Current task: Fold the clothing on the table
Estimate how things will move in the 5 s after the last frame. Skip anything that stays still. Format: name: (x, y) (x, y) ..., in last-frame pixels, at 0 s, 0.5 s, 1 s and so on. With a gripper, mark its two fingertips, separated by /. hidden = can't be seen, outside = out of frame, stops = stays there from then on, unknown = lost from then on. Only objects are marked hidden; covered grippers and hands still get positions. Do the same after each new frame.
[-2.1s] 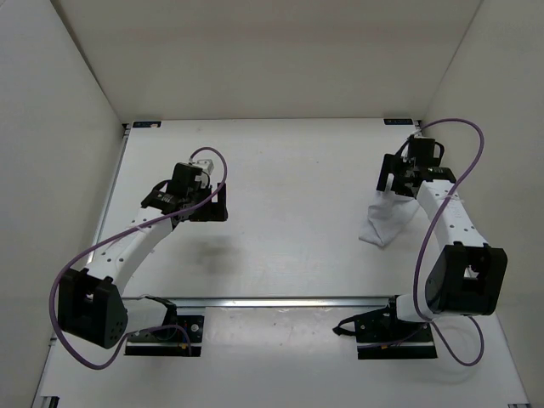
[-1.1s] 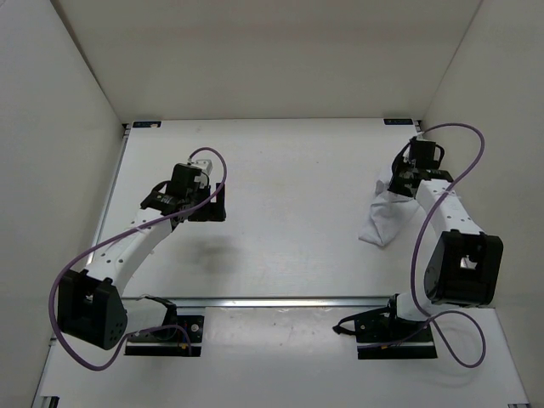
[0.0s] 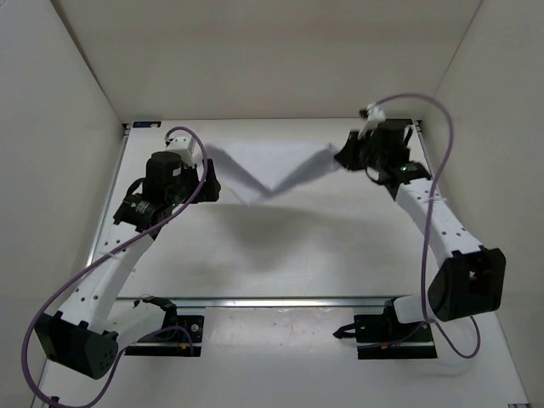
white cloth: (270, 168) (283, 234) (298, 229) (298, 229) (298, 229) (298, 229) (306, 239) (307, 240) (307, 240) (304, 220) (300, 203)
robot's left gripper: (191, 184)/(220, 184) (207, 208)/(234, 211) (204, 220)/(229, 218) (215, 223)/(234, 220) (223, 218)/(239, 216) (231, 221)/(239, 220) (249, 238)/(250, 238) (245, 240)/(246, 240) (243, 239)/(244, 239) (240, 240)/(241, 240) (242, 246)/(243, 245)
robot's right gripper: (335, 157)/(337, 157) (338, 212)/(340, 213) (330, 203)/(354, 207) (309, 245)/(331, 247) (298, 254)/(320, 255) (295, 251)/(317, 254) (302, 256)/(324, 259) (307, 278)/(327, 283) (307, 285)/(315, 287) (331, 242)/(333, 242) (333, 239)/(335, 240)

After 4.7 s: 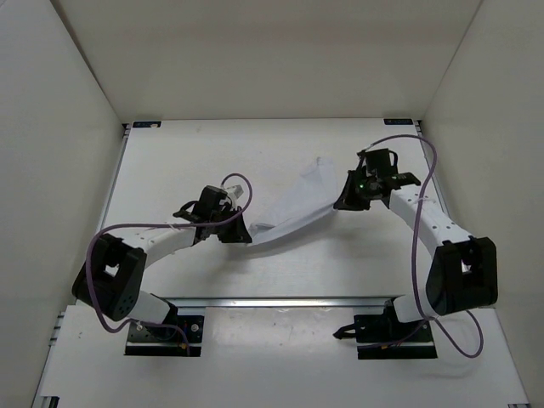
white cloth: (301, 204) (298, 202) (291, 209) (284, 216) (280, 216) (286, 144) (281, 203) (278, 239) (279, 233) (274, 228) (274, 228)
robot's left gripper: (249, 240)/(250, 240) (244, 230)/(244, 230) (239, 90)/(240, 90) (233, 248)/(234, 248) (231, 249)/(231, 249) (232, 103)/(233, 103) (232, 249)/(233, 249) (227, 256)/(227, 256) (232, 221)/(234, 220) (219, 211)/(243, 205) (235, 231)/(235, 231)
robot's right gripper: (337, 207)/(339, 207) (336, 211)/(338, 212) (366, 86)/(368, 86) (340, 244)/(341, 244) (332, 236)/(334, 236) (359, 97)/(361, 97) (337, 235)/(339, 235) (327, 252)/(329, 252) (327, 220)/(329, 220) (323, 210)/(340, 213) (314, 229)/(333, 230)

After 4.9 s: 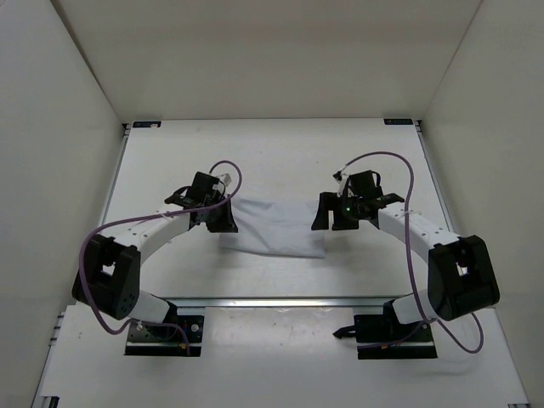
white cloth: (274, 228) (274, 228) (274, 227) (290, 216) (291, 216) (283, 221) (278, 222) (276, 221) stops
robot's left gripper: (237, 229)/(237, 229) (225, 231)/(225, 231) (226, 238)/(226, 238) (239, 240)/(239, 240) (266, 235)/(266, 235) (265, 235)/(265, 235) (258, 234)/(258, 234) (251, 233)/(251, 233) (247, 236)/(247, 236) (238, 228)/(238, 228) (238, 227)/(238, 227)
robot's right gripper: (313, 227)/(332, 228) (317, 233)/(334, 234) (316, 226)/(321, 227) (328, 214)/(330, 214) (291, 194)/(292, 194) (265, 213)/(266, 213) (253, 197)/(274, 196) (286, 212)/(290, 212) (280, 199)/(281, 198) (269, 213)/(270, 213) (263, 233)/(264, 233)

